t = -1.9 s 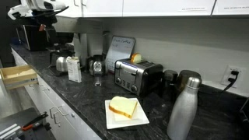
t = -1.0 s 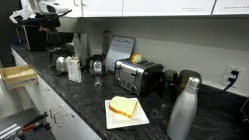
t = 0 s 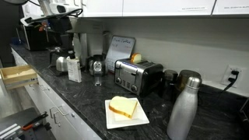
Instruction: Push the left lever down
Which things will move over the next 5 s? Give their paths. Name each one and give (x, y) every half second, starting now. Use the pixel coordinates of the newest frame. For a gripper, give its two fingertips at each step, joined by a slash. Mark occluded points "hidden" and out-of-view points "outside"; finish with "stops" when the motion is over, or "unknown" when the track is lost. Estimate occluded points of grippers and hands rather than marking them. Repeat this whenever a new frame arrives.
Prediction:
gripper: (75, 58)/(73, 54) (84, 60)/(81, 56) (104, 65)/(100, 60) (107, 65)/(102, 61) (107, 65)/(102, 61) (106, 65)/(101, 61) (112, 63)/(106, 60) (118, 65)/(111, 63) (120, 65)/(114, 64) (121, 65)/(118, 65) (121, 66)/(120, 66)

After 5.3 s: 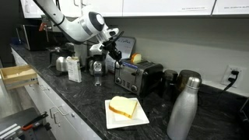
black toaster lever: (118, 68) (118, 68) (118, 69) (118, 71) (118, 73) (119, 74) (119, 75) (119, 75) (119, 75) (119, 68) (119, 68)
slice of bread: (136, 61) (136, 61) (136, 61) (136, 63) (136, 65) (137, 66) (137, 67) (137, 67) (137, 66) (137, 60) (138, 61)
gripper: (121, 64)/(121, 64) (120, 64)/(120, 64) (120, 67)/(120, 67) (119, 68)/(119, 68) (119, 71)/(119, 71) (120, 72)/(120, 72) (120, 74)/(120, 74) (120, 74)/(120, 74) (123, 75)/(119, 73) (120, 72)/(114, 69) (116, 68)/(111, 66)

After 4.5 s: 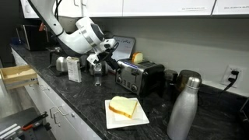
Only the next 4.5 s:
gripper: (120, 73)/(114, 69) (116, 68)/(111, 66) stops

